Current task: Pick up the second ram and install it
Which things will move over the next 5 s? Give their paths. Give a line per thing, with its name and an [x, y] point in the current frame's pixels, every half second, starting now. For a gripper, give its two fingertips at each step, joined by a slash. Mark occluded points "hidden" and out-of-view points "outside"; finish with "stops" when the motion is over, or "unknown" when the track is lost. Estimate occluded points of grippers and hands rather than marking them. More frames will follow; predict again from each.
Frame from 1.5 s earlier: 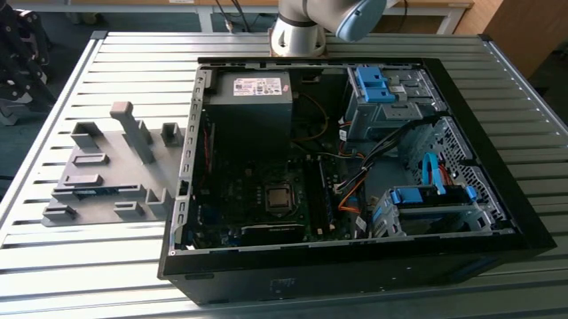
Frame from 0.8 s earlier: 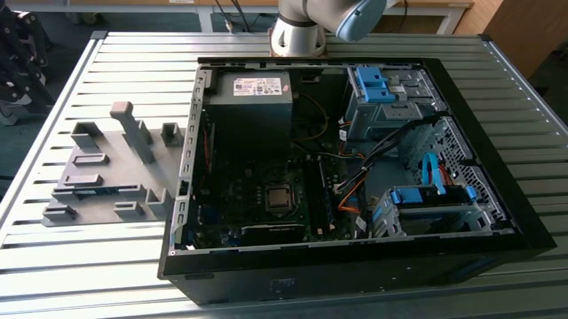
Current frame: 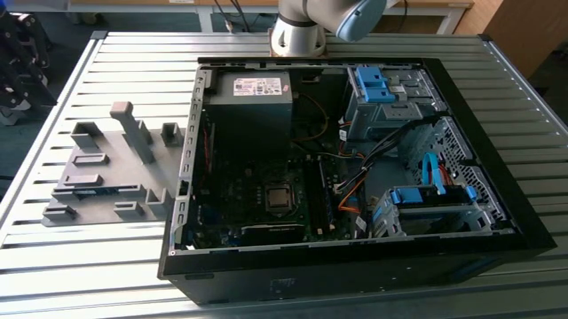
gripper: [51, 106]/[44, 119] [53, 110]/[46, 122] [54, 114]/[47, 127] [55, 117]/[48, 129] [57, 119]/[50, 131] [59, 122]/[52, 134] [61, 124]/[54, 136] [62, 126]/[56, 138] [63, 128]/[57, 140] stops

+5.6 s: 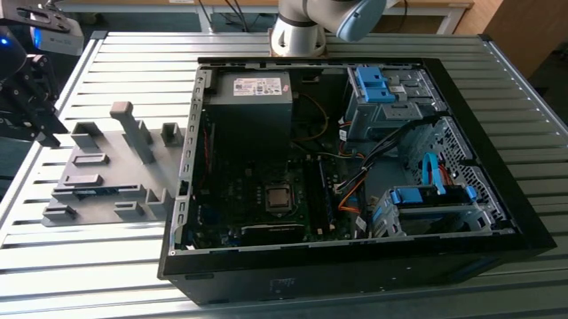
gripper: [61, 134]/[55, 146] [62, 133]/[56, 145] [62, 133]/[56, 145] [62, 134]/[56, 146] [63, 138]/[57, 150] [64, 141]/[58, 153] [66, 145]/[60, 156] [68, 149]/[63, 160] [71, 152]/[65, 164] stops

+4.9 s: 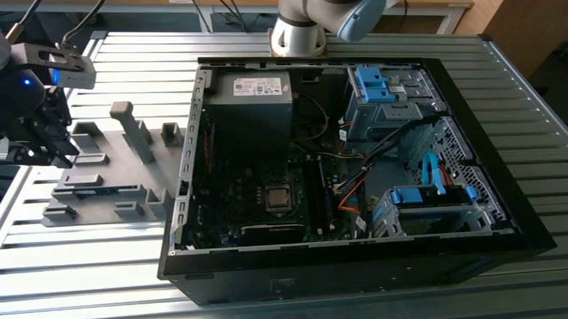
gripper: [73, 155]/[67, 167] [73, 155]/[68, 167] [75, 155]/[68, 170] [77, 159]/[70, 174] [79, 162]/[72, 178] [81, 164]/[74, 180] [82, 166]/[75, 181] [82, 166]/[75, 181] [82, 166]/[76, 181] [83, 167]/[77, 183] [85, 170]/[79, 185]

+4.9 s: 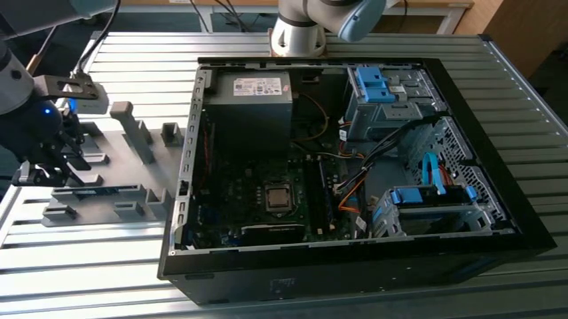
gripper: [84, 170]/[78, 185] [87, 173]/[81, 188] [89, 175]/[83, 190] [91, 177]/[85, 192] [92, 179]/[87, 194] [93, 179]/[87, 194] [93, 180]/[88, 195] stops

